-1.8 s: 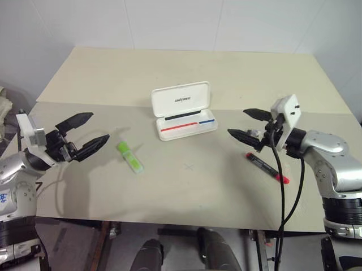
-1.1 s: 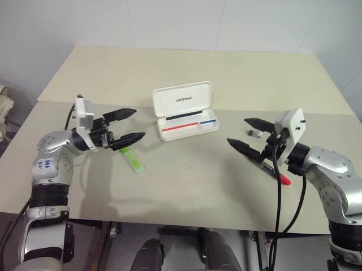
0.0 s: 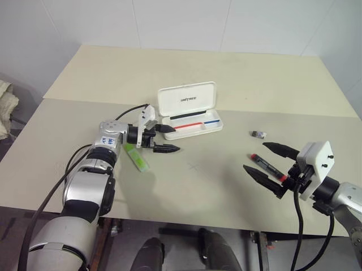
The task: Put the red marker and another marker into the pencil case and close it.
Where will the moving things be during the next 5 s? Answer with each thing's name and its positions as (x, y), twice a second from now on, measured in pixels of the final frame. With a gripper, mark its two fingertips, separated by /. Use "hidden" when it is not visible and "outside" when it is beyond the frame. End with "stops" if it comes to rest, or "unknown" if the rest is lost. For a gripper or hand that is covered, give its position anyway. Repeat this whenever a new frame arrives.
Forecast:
white pencil case: (189, 111) (187, 109) (187, 110) (187, 110) (188, 111) (197, 134) (207, 145) (210, 154) (208, 156) (207, 157) (206, 158)
left gripper: (176, 130)/(180, 148) (178, 133)/(183, 151) (178, 133)/(183, 151) (177, 134)/(180, 143) (177, 135)/(179, 138) (174, 155)/(175, 158) (181, 166)/(182, 169) (185, 176)/(185, 180) (188, 176)/(188, 190) (193, 174)/(190, 199) (193, 166)/(192, 198)
right gripper: (262, 143)/(243, 165) (262, 144)/(242, 165) (263, 142)/(243, 163) (263, 139)/(243, 160) (265, 135)/(244, 158) (268, 139)/(248, 161) (273, 151)/(255, 175) (275, 152)/(257, 176) (274, 150)/(256, 174) (273, 149)/(255, 172) (273, 149)/(256, 170)

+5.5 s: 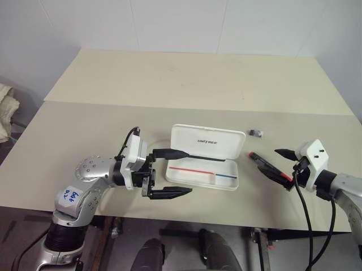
red and black marker: (270, 168) (266, 166) (263, 164) (254, 148) (242, 130) (230, 111) (206, 145) (197, 159) (198, 164) stops
small wrapped eraser: (256, 133) (252, 131) (249, 131) (249, 131) (250, 131) (250, 131) hidden (251, 130) stops
left gripper: (189, 155)/(192, 190) (176, 161)/(177, 197) (166, 162)/(165, 199) (160, 157)/(156, 193) (154, 151)/(149, 186) (148, 145)/(141, 178) (148, 143)/(143, 178) (151, 146)/(146, 181) (152, 146)/(147, 182) (156, 145)/(154, 182) (136, 134)/(151, 158)
right gripper: (274, 150)/(257, 167) (272, 155)/(257, 172) (268, 156)/(256, 167) (257, 141)/(247, 151) (244, 123)/(236, 133) (232, 106)/(225, 115) (206, 140)/(203, 149) (195, 154)/(194, 162) (196, 150)/(195, 171) (198, 153)/(199, 182) (219, 142)/(218, 173)

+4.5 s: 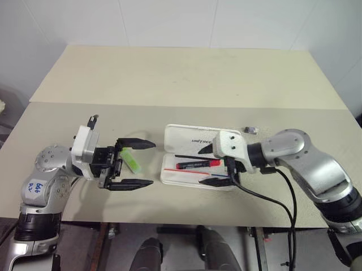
green highlighter: (128, 158) (128, 158) (130, 158) (130, 158) (132, 157) (134, 156) (132, 158) (119, 140) (134, 129) (156, 148) (169, 164)
left gripper: (156, 145)/(154, 182) (136, 134)/(151, 158) (113, 130)/(138, 141) (111, 141)/(135, 145) (113, 148)/(135, 148) (119, 146)/(136, 145) (121, 145)/(135, 144) (113, 124)/(126, 124) (146, 111)/(153, 120) (177, 138)/(180, 151) (190, 157)/(190, 170)
right gripper: (198, 153)/(199, 182) (219, 142)/(218, 173) (233, 137)/(234, 169) (232, 135)/(230, 165) (237, 138)/(234, 168) (243, 142)/(241, 173) (244, 139)/(240, 170) (243, 138)/(239, 168) (243, 138)/(237, 167) (242, 141)/(236, 172) (244, 146)/(235, 175)

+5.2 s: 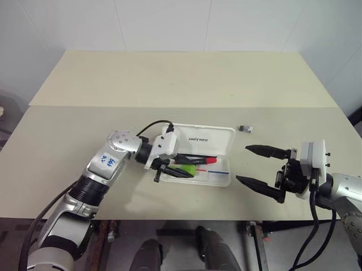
white pencil case: (197, 155) (197, 155) (197, 155) (196, 155) (195, 154) (193, 154) (191, 154) (187, 154) (182, 154) stops
red and black marker: (195, 161) (195, 161) (195, 161) (195, 161) (193, 161) (192, 160) (189, 161) (186, 161) (181, 161) stops
green highlighter: (173, 169) (183, 165) (184, 174) (184, 174) (183, 174) (182, 174) (179, 174) (176, 175) (172, 175) stops
small wrapped eraser: (245, 129) (245, 129) (245, 129) (245, 129) (244, 128) (242, 127) (239, 126) (235, 125) (229, 123) (229, 117) (234, 94)
left gripper: (193, 164)/(193, 176) (205, 160)/(203, 172) (209, 158)/(205, 183) (199, 146)/(198, 174) (178, 113)/(186, 144) (147, 89)/(159, 117) (144, 90)/(153, 121) (147, 93)/(156, 126) stops
right gripper: (245, 147)/(235, 176) (245, 148)/(234, 177) (245, 147)/(234, 176) (248, 144)/(237, 172) (255, 141)/(243, 165) (252, 123)/(236, 141) (244, 124)/(228, 137) (243, 123)/(229, 128) (234, 122)/(220, 126) (231, 115)/(223, 118) (236, 93)/(228, 94)

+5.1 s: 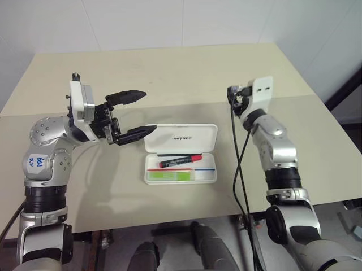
white pencil case: (181, 154) (187, 154) (191, 154) stops
red and black marker: (180, 161) (187, 161) (189, 161) stops
green highlighter: (171, 176) (177, 175) (179, 174) stops
small wrapped eraser: (235, 90) (236, 105) (230, 133) (222, 151) (214, 169) (213, 175) stops
left gripper: (147, 94)/(157, 126) (153, 100)/(161, 133) (158, 109)/(164, 142) (159, 122)/(162, 157) (160, 136)/(160, 171) (160, 138)/(160, 173) (160, 136)/(161, 171) (159, 131)/(161, 166) stops
right gripper: (237, 88)/(228, 90) (236, 103)/(225, 107) (231, 130)/(219, 135) (224, 148)/(213, 152) (217, 165)/(206, 169) (217, 167)/(201, 174) (219, 163)/(197, 175) (221, 158)/(200, 167) (231, 159)/(210, 169) (243, 161)/(223, 172) (241, 161)/(220, 172)

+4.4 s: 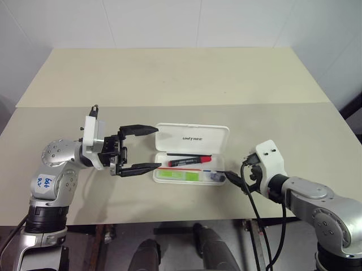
white pencil case: (191, 154) (191, 154) (192, 154) (192, 154) (193, 155) (193, 155) (194, 155) (194, 154) (194, 155) (195, 159) (194, 166)
left gripper: (159, 130)/(162, 164) (159, 129)/(162, 164) (158, 128)/(162, 163) (151, 118)/(156, 151) (133, 95)/(144, 122) (130, 86)/(142, 105) (145, 102)/(147, 104) (157, 113)/(157, 115) (166, 121)/(166, 123) (171, 134)/(170, 136) (178, 148)/(177, 150)
right gripper: (244, 161)/(224, 172) (241, 161)/(221, 172) (239, 161)/(218, 173) (236, 157)/(217, 169) (240, 146)/(222, 162) (248, 132)/(230, 151) (248, 134)/(234, 161) (260, 149)/(248, 178) (263, 154)/(252, 184) (262, 156)/(252, 187) (260, 155)/(249, 186)

